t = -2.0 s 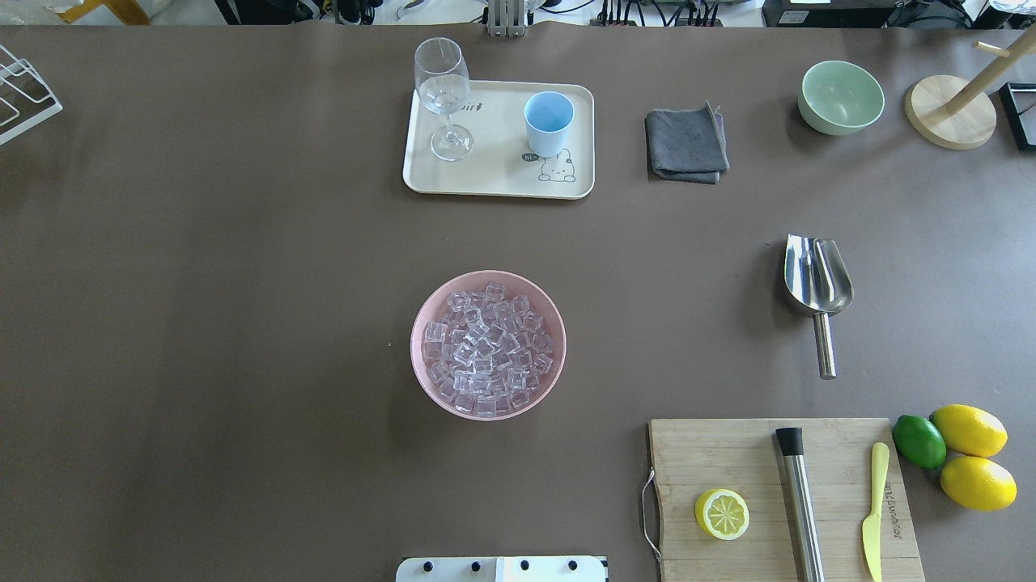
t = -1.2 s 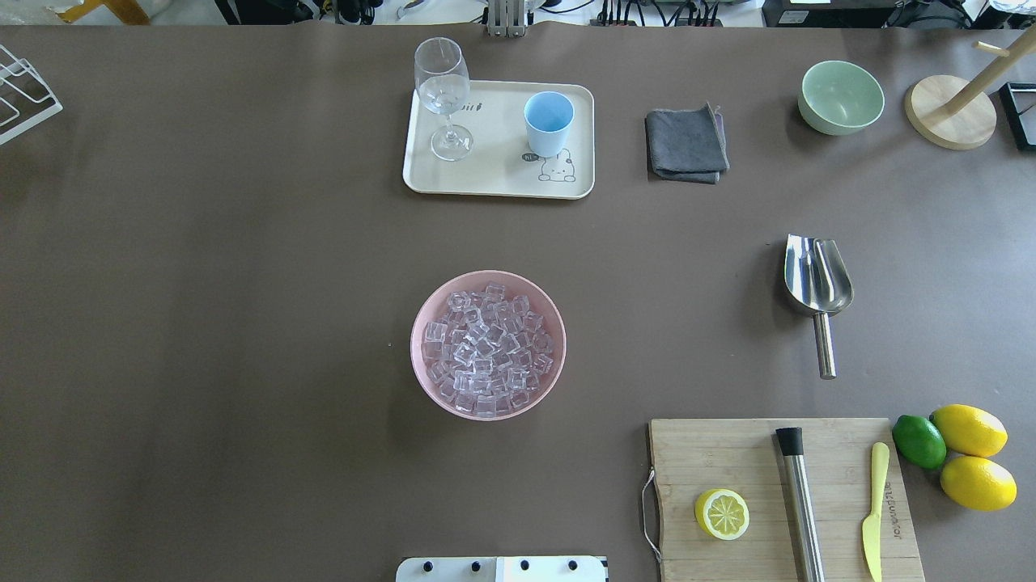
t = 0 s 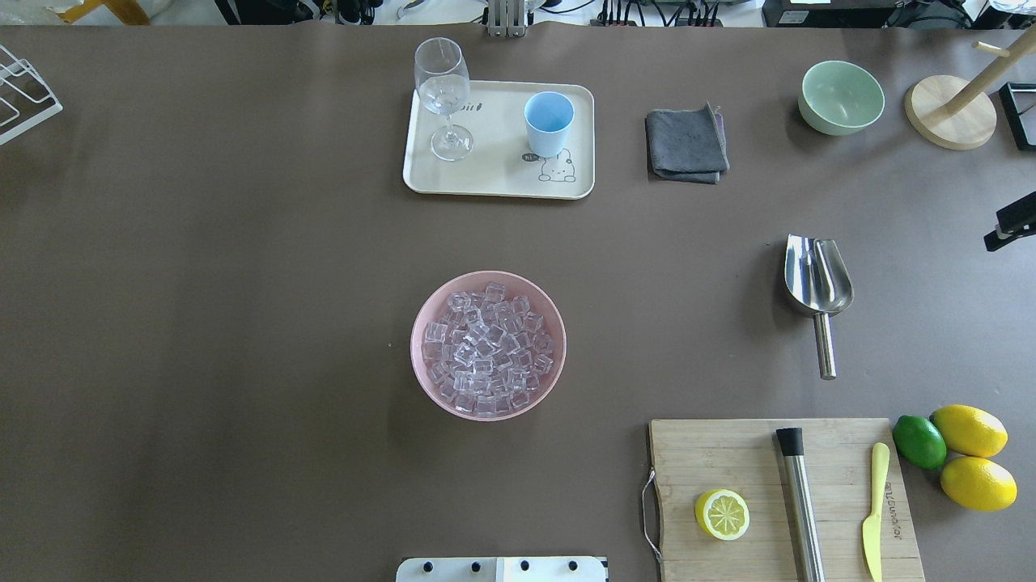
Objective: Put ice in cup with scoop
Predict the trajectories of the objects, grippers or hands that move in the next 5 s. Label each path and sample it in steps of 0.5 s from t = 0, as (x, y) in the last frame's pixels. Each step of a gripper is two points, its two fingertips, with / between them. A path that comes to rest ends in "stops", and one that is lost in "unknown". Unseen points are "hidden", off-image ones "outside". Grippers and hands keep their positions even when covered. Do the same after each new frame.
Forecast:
metal scoop: (819, 293) (819, 293) (819, 293) (819, 293) (819, 293) (819, 292) (818, 286) (809, 252) (781, 240) (750, 250) (721, 255)
robot's left gripper: outside outside outside/(28, 254) (146, 241)/(179, 276) (247, 287)/(261, 334) (272, 283)/(279, 337) (274, 280)/(277, 337) (276, 280)/(279, 336) (288, 271)/(286, 331) (333, 290)/(335, 354) (356, 329)/(361, 394)
robot's right gripper: (987, 247)/outside (917, 268)/(978, 280) (835, 303)/(895, 320) (797, 331)/(855, 347) (790, 345)/(849, 360) (800, 355)/(824, 361) (809, 356)/(823, 359) (831, 328)/(845, 324) (840, 300)/(849, 287) (836, 272)/(837, 256) (833, 256)/(830, 239)

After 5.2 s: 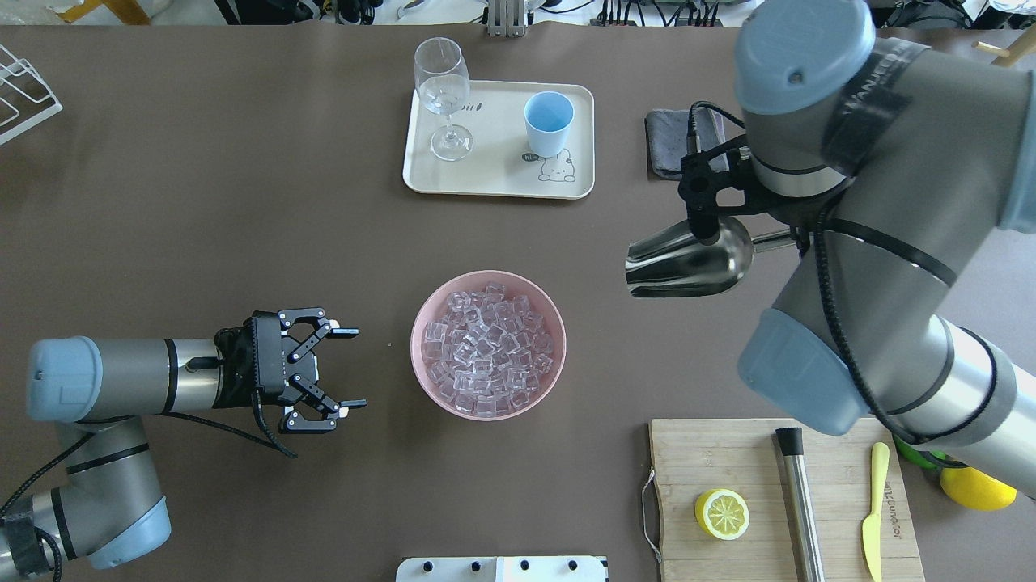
metal scoop: (711, 257) hidden (612, 297) (601, 299) (596, 303) (592, 308) (586, 313) (579, 318) (566, 323) (556, 325) (552, 320)
robot's left gripper: (357, 336)/(363, 400) (365, 338)/(370, 401) (375, 342)/(379, 404) (395, 334)/(399, 394) (415, 329)/(420, 389) (423, 330)/(428, 388) stops
robot's right gripper: (806, 253)/(802, 237) (747, 274)/(742, 258) (691, 295)/(688, 279) (684, 290)/(682, 274) (680, 293)/(678, 277) (671, 298)/(670, 282) (657, 306)/(657, 290) (645, 314)/(644, 298) (632, 317)/(631, 301) stops

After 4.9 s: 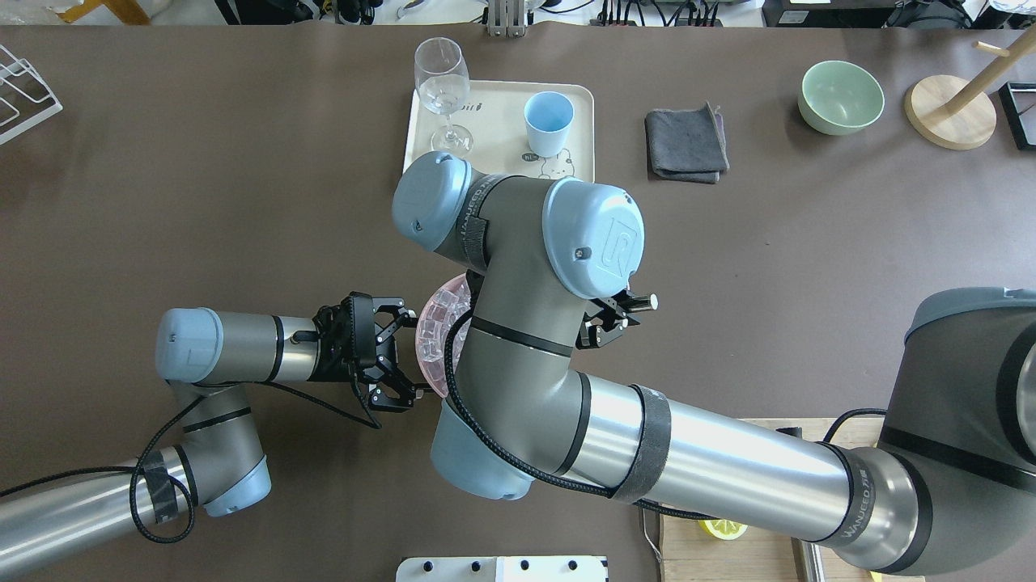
metal scoop: (552, 320) (550, 318) (547, 317) (545, 316) (542, 315) (544, 314) (546, 311) (543, 299) (550, 258) (581, 144) (593, 113)
clear ice cubes: hidden hidden (492, 318) (487, 314) (483, 310) (480, 306) (483, 297) (480, 280) (495, 238) (554, 132) (588, 127)
robot's left gripper: (430, 327)/(436, 386) (430, 328)/(434, 387) (428, 329)/(432, 388) (425, 327)/(429, 385) (418, 309)/(417, 365) (427, 300)/(423, 356) (434, 299)/(429, 355) (434, 299)/(429, 354) (432, 298)/(427, 353) (415, 297)/(409, 354) (367, 280)/(364, 338)
robot's right gripper: (632, 322)/(632, 306) (624, 327)/(626, 311) (626, 332)/(629, 316) (630, 337)/(634, 322) (617, 336)/(621, 321) (613, 341)/(618, 325) (617, 344)/(622, 328) (605, 346)/(611, 331) (621, 314)/(629, 300) (634, 220)/(645, 208) (628, 199)/(641, 188)

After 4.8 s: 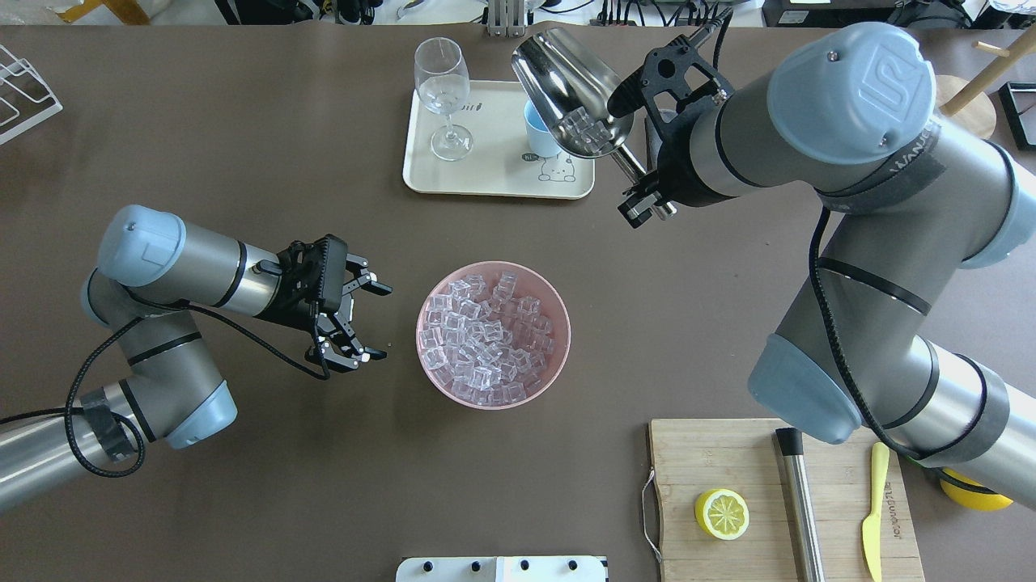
metal scoop: (584, 113) (606, 113) (640, 110) (635, 118) (620, 121) (609, 124) (599, 124) (596, 127) (590, 129) stops
clear ice cubes: (581, 126) (598, 128) (634, 121) (627, 120) (612, 121) hidden hidden hidden hidden hidden hidden
robot's left gripper: (389, 296)/(383, 355) (339, 267)/(340, 325) (265, 230)/(279, 282) (187, 205)/(216, 253) (140, 184)/(175, 230) (38, 196)/(80, 235) outside outside outside outside outside
robot's right gripper: (628, 199)/(641, 188) (641, 201)/(654, 191) (674, 193)/(687, 185) (659, 193)/(674, 188) (635, 186)/(651, 183) (627, 186)/(643, 184) (609, 175)/(626, 173) (613, 186)/(629, 184) (605, 188)/(622, 186) (597, 184)/(613, 181) (594, 180)/(610, 177)

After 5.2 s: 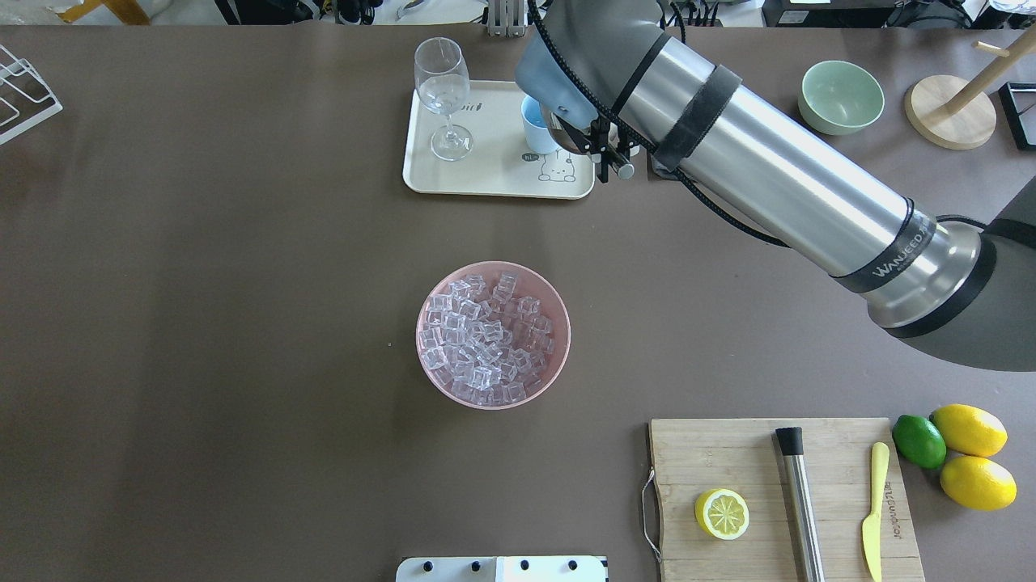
metal scoop: (584, 128) (670, 141) (745, 177) (804, 215) (822, 244) (807, 264) (795, 274) stops
robot's right gripper: (602, 182)/(618, 179) (687, 200)/(704, 196) (781, 253)/(797, 249) (837, 285)/(853, 283) (825, 319)/(841, 319) (812, 340)/(827, 339) (806, 341)/(820, 340) (795, 339)/(816, 338) (778, 329)/(840, 324) (821, 261)/(887, 261) (986, 174)/outside

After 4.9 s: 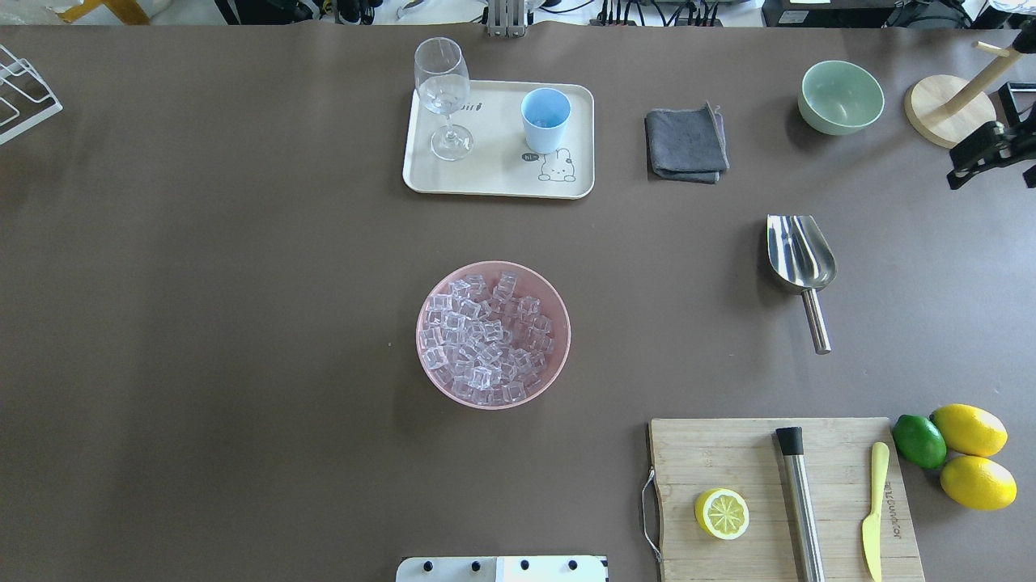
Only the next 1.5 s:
robot's right gripper: (955, 184)/(1025, 183) outside outside outside

